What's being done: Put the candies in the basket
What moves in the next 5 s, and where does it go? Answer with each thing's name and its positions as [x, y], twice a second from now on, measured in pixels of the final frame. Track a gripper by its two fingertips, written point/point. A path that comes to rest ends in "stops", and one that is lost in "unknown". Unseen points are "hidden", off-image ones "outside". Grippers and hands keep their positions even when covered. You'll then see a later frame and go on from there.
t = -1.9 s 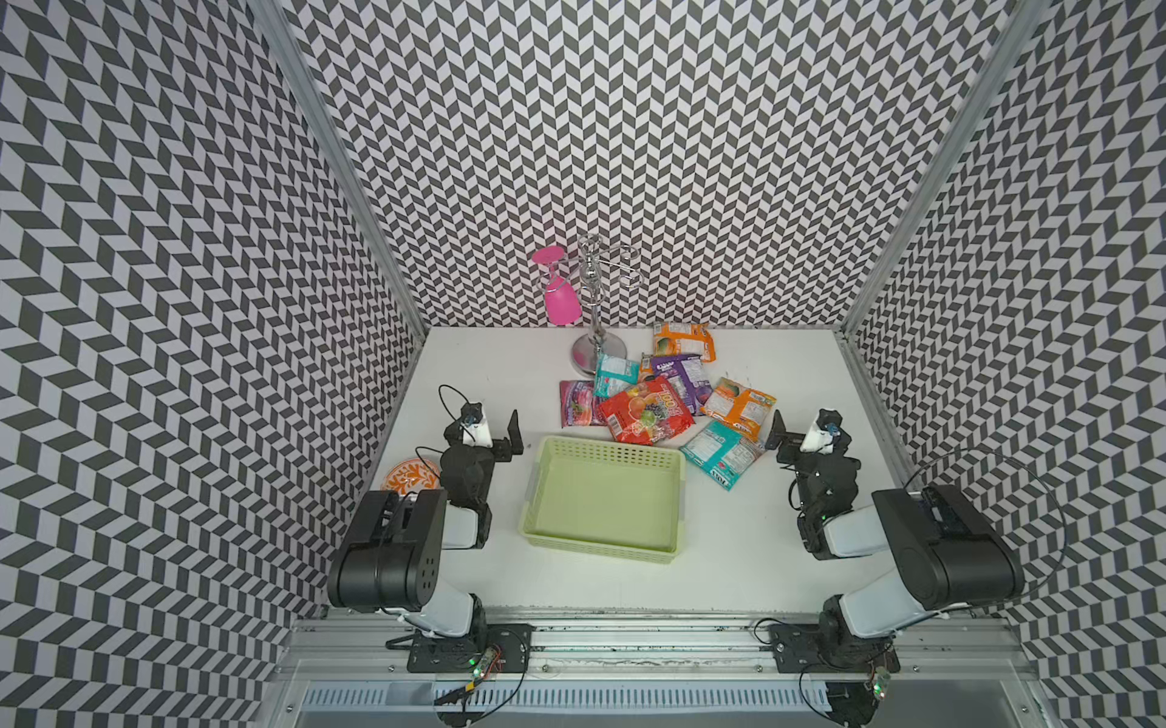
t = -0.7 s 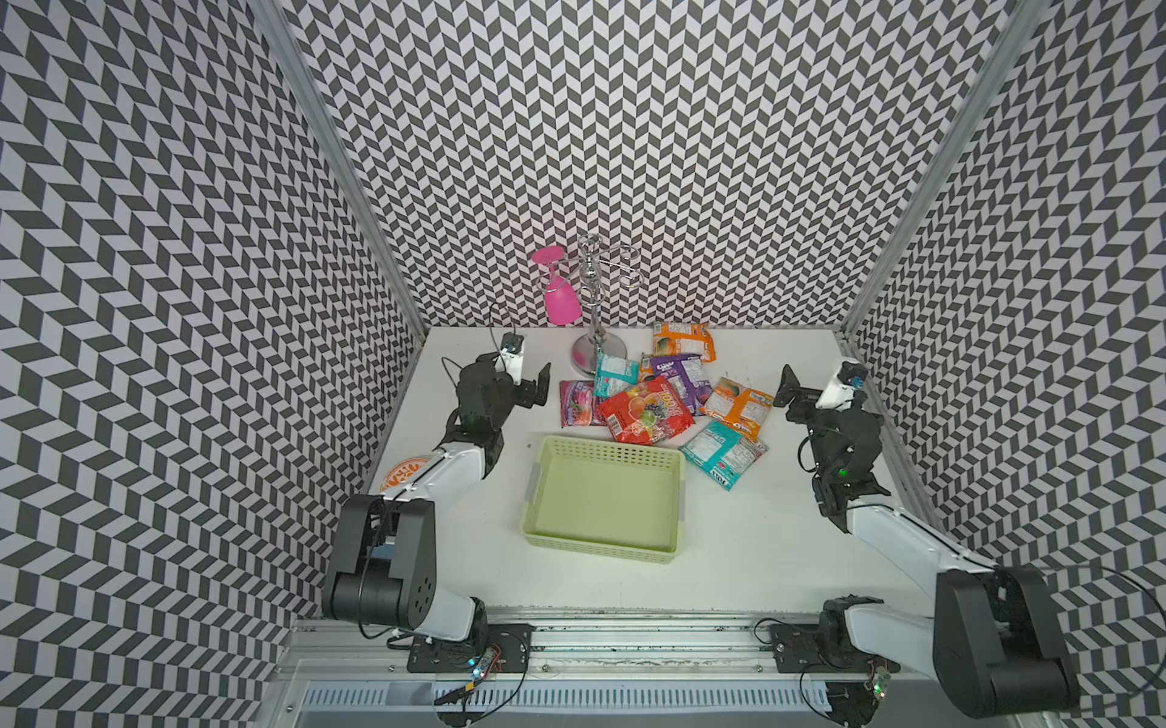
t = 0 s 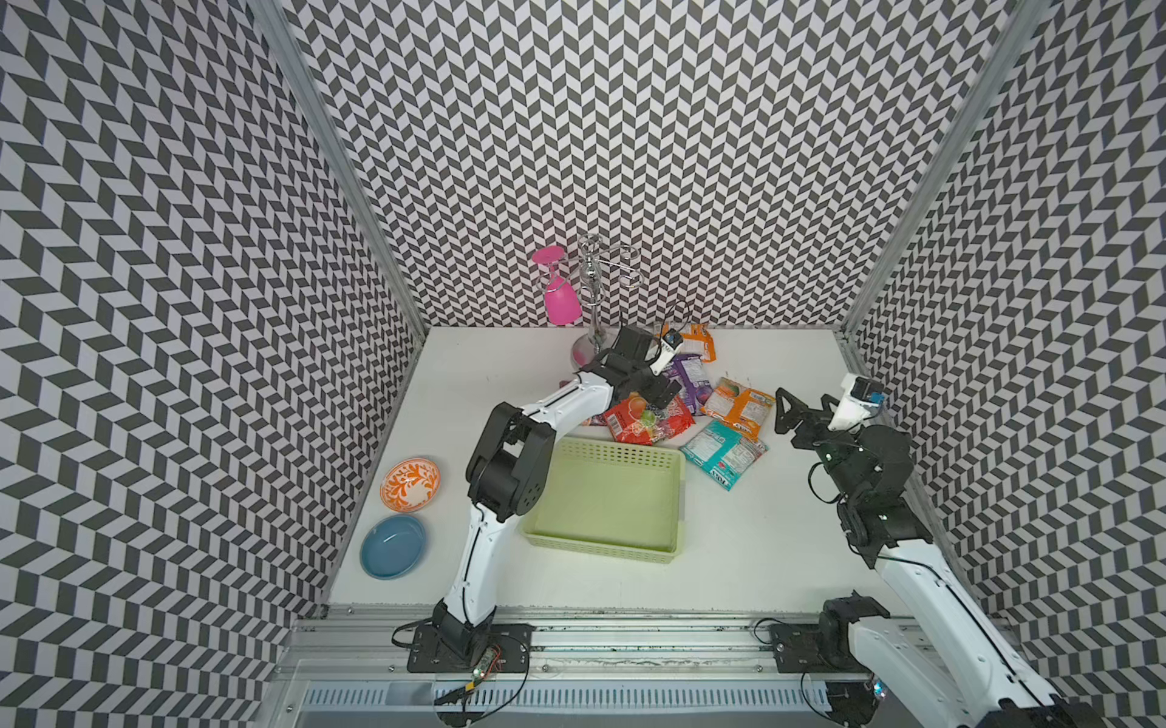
green plastic basket: [605, 495] [605, 499] [603, 514] [603, 517] [603, 517] [600, 517] [621, 500] [640, 481] [648, 462] [660, 443] [666, 439]
red candy bag: [645, 413] [629, 417] [585, 426] [576, 428] [576, 428] [571, 418] [567, 409] stops
pink and purple Fox's candy bag: [581, 402] [579, 404] [511, 416] [494, 422] [469, 416] hidden hidden hidden [488, 420] stops
teal candy bag: hidden hidden [530, 388] [521, 389] [500, 385] stops
orange candy bag: [738, 406] [738, 406] [738, 406] [738, 406] [738, 406] [738, 406] [738, 406] [738, 406] [739, 405] [754, 402] [778, 397]
dark purple candy bag: [680, 382] [680, 382] [680, 384] [680, 384] [680, 384] [680, 384] [680, 384] [680, 384] [682, 382] [697, 377] [718, 373]
robot's left gripper: [648, 359]/[677, 386] [628, 378]/[650, 394] [528, 385]/[554, 399] [518, 354]/[552, 369] [545, 413]/[576, 425] [514, 417]/[549, 426] [492, 418]/[527, 423] [497, 395]/[538, 400] stops
robot's right gripper: [778, 390]/[821, 397] [768, 402]/[810, 406] [750, 410]/[790, 409] [643, 436]/[673, 404] [600, 476]/[618, 440] [618, 473]/[625, 460] [663, 465]/[665, 462] [681, 479]/[683, 478] [679, 477]/[682, 477] [716, 447]/[719, 448] [704, 452]/[707, 452]

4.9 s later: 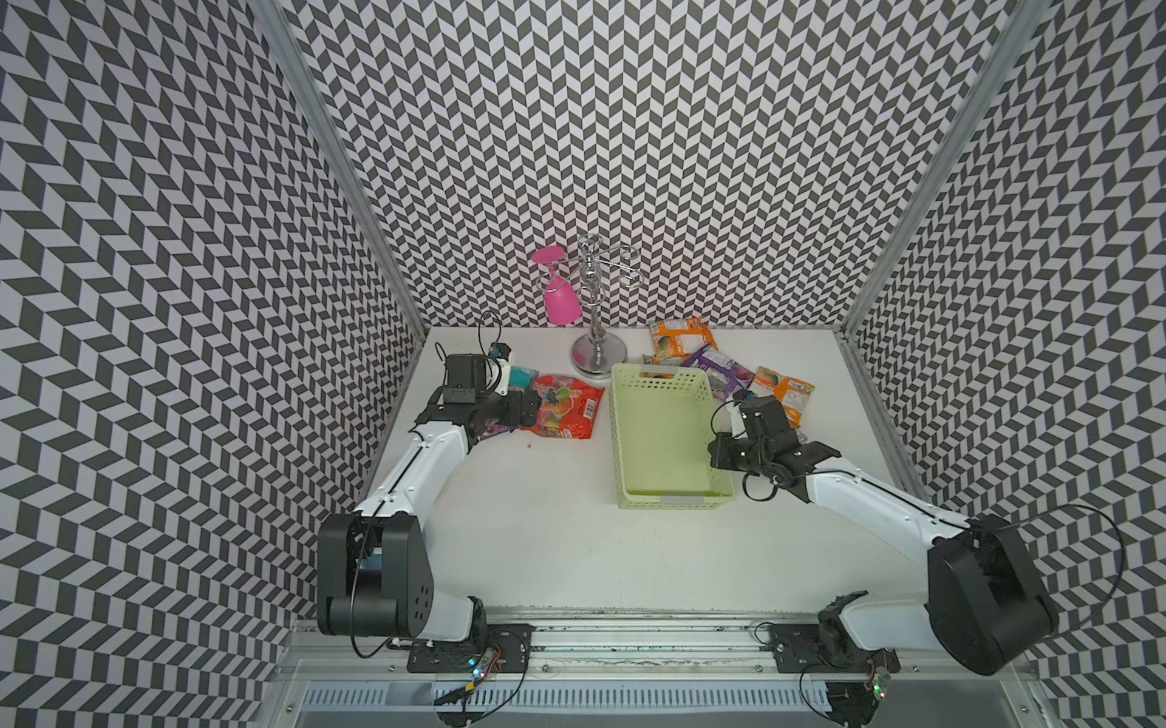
green plastic basket: [669, 435] [656, 455] [647, 462] stops
robot's right gripper: [709, 447]/[712, 448] [697, 467]/[699, 468] [680, 463]/[698, 466] [701, 424]/[734, 430] [742, 407]/[789, 417] [757, 403]/[800, 416] [751, 398]/[784, 399] [747, 406]/[776, 400] [758, 409]/[770, 405] [767, 406]/[769, 406] [779, 379]/[780, 379]

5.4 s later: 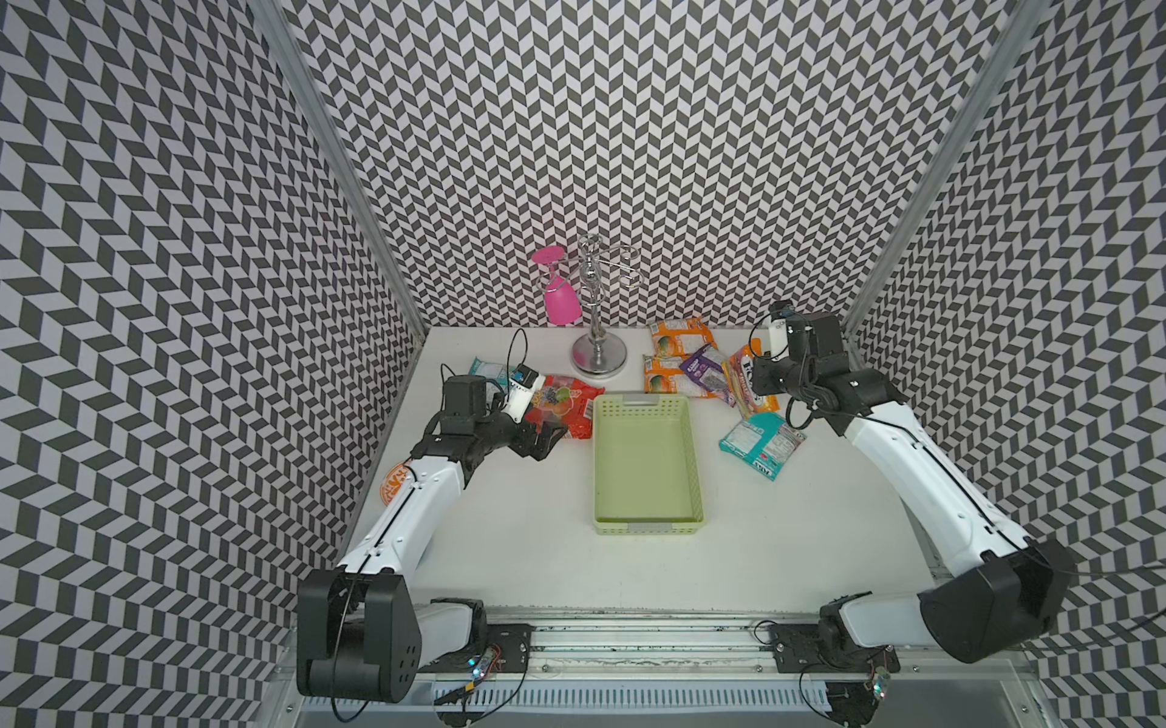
orange candy bag: [751, 379] [707, 439] [712, 459] [715, 463] [716, 464] [716, 461] [716, 451] [698, 406] [657, 393] [639, 411] [638, 436]
robot's right gripper: [761, 363]/[763, 363] [713, 363]/[714, 363] [694, 377]/[706, 377] [687, 446]/[706, 444] [688, 455]/[707, 453] [695, 456]/[703, 455] [713, 436]/[714, 435] [717, 400]/[718, 399] [670, 389]/[671, 387] [647, 441]/[647, 439] [640, 434]/[640, 432]

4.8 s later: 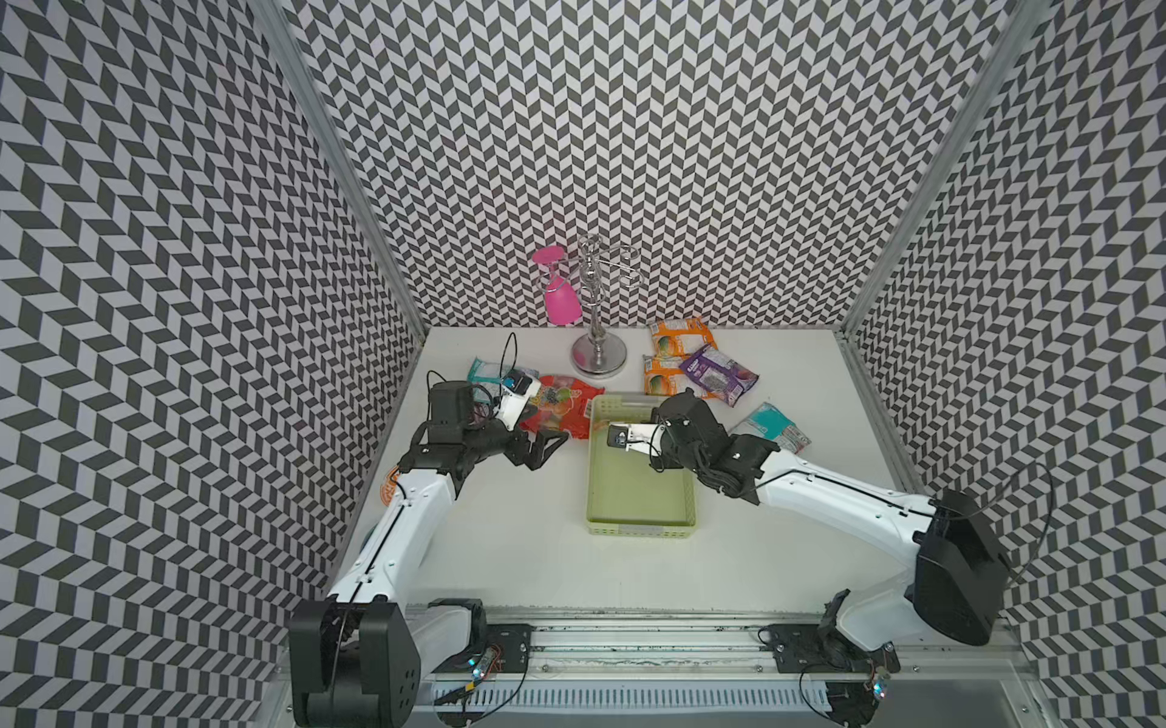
orange candy bag: [641, 426] [632, 451] stops
robot's left gripper: [536, 410]/[566, 435] [536, 408]/[566, 434] [536, 408]/[566, 434] [533, 408]/[565, 432] [504, 399]/[544, 413] [477, 401]/[519, 421] [470, 426]/[496, 453] [468, 426]/[491, 450] stops
robot's right gripper: [644, 425]/[644, 423] [636, 457]/[636, 456] [639, 457]/[639, 456] [634, 451]/[636, 441] [623, 451]/[635, 418] [641, 437]/[669, 393] [682, 423]/[722, 387] [703, 432]/[748, 402] [717, 436]/[766, 411] [722, 434]/[774, 410] [725, 431]/[777, 408]

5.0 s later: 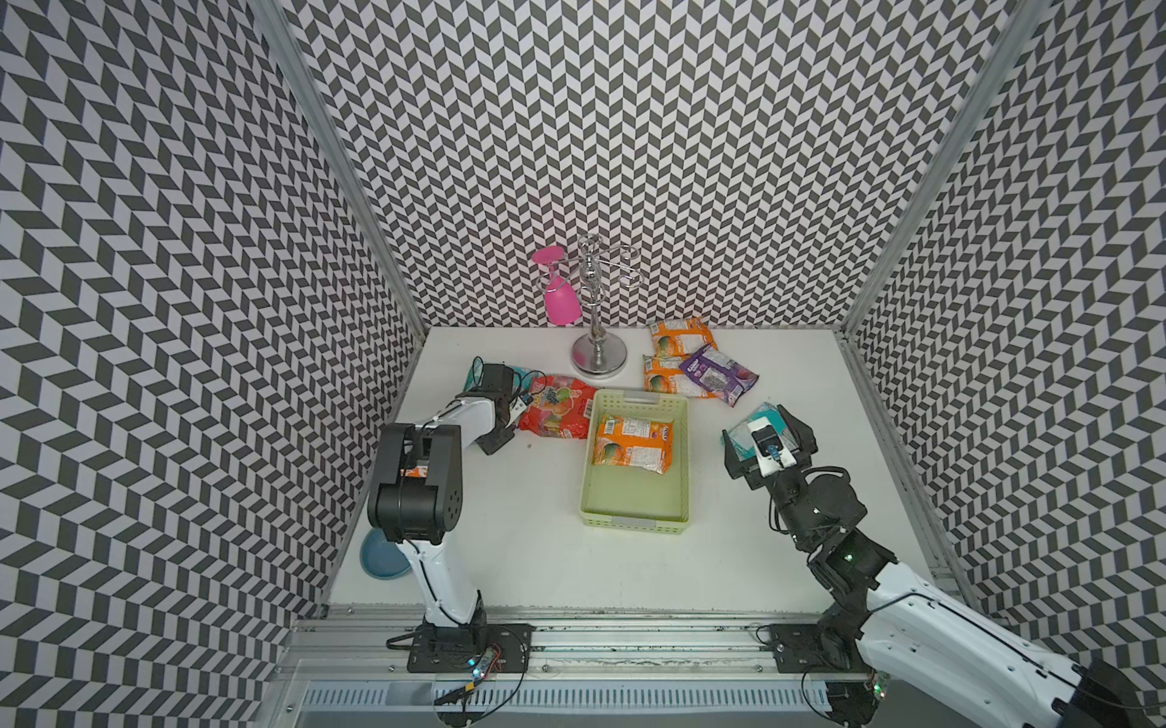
pink and purple Fox's candy bag: hidden hidden hidden [537, 373] [587, 384] [627, 424] [631, 452] [628, 481] [627, 493] stops
robot's left gripper: [474, 426]/[488, 443] [479, 433]/[480, 435] [483, 434]/[485, 436] [508, 386]/[510, 389] [558, 387]/[559, 390] [605, 423]/[606, 426] [604, 446]/[605, 450] [606, 455]/[610, 463] [594, 416]/[614, 447] [544, 380]/[575, 404] [515, 392]/[552, 408]
robot's right gripper: [725, 431]/[777, 408] [725, 430]/[778, 408] [724, 433]/[776, 410] [725, 434]/[777, 411] [727, 432]/[780, 410] [728, 432]/[781, 410] [728, 432]/[781, 410] [726, 433]/[778, 410] [714, 441]/[762, 413] [661, 472]/[686, 423] [633, 509]/[640, 466]

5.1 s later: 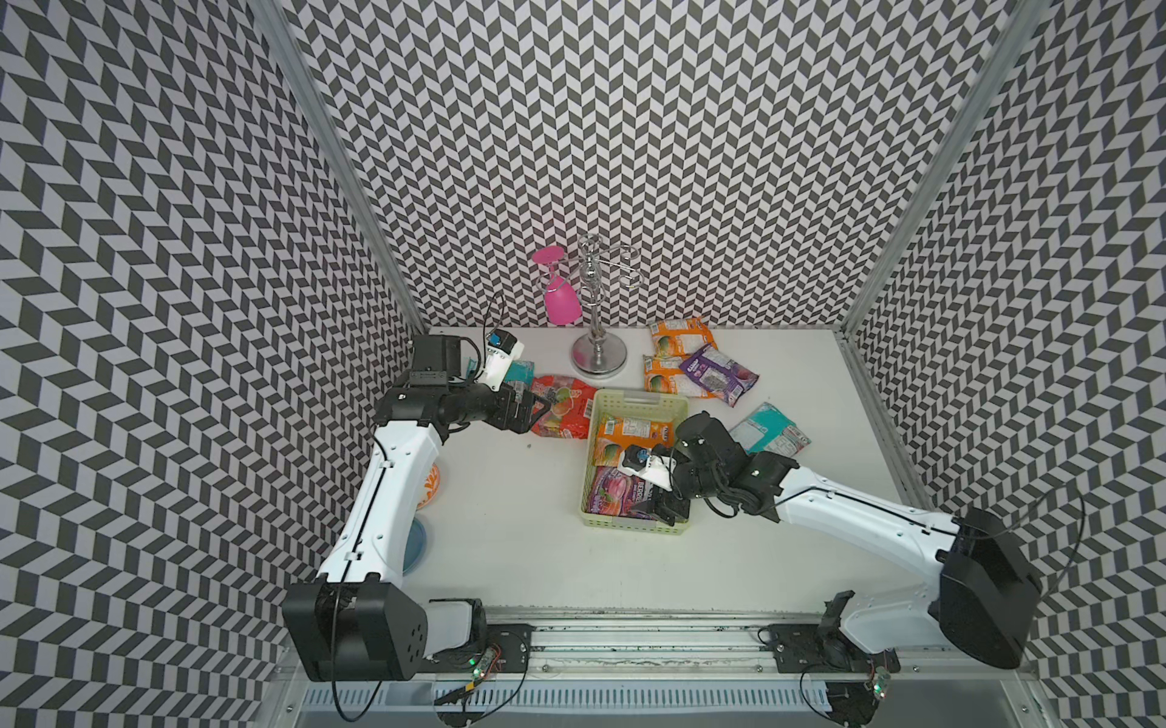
robot's left gripper: [513, 390]/[550, 406] [509, 383]/[546, 398] [507, 382]/[543, 396] [508, 382]/[544, 395] [508, 382]/[544, 395] [518, 418]/[554, 434] [533, 455]/[566, 478] [548, 463]/[579, 491] [555, 465]/[584, 495] [544, 432]/[576, 463] [546, 425]/[578, 456]
robot's right gripper: [630, 511]/[637, 470] [628, 521]/[635, 484] [623, 509]/[630, 476] [626, 512]/[634, 481] [636, 505]/[643, 476] [637, 471]/[651, 437] [689, 410]/[722, 397] [728, 401]/[770, 406] [732, 409]/[762, 415] [733, 414]/[761, 419] [734, 424]/[757, 427]

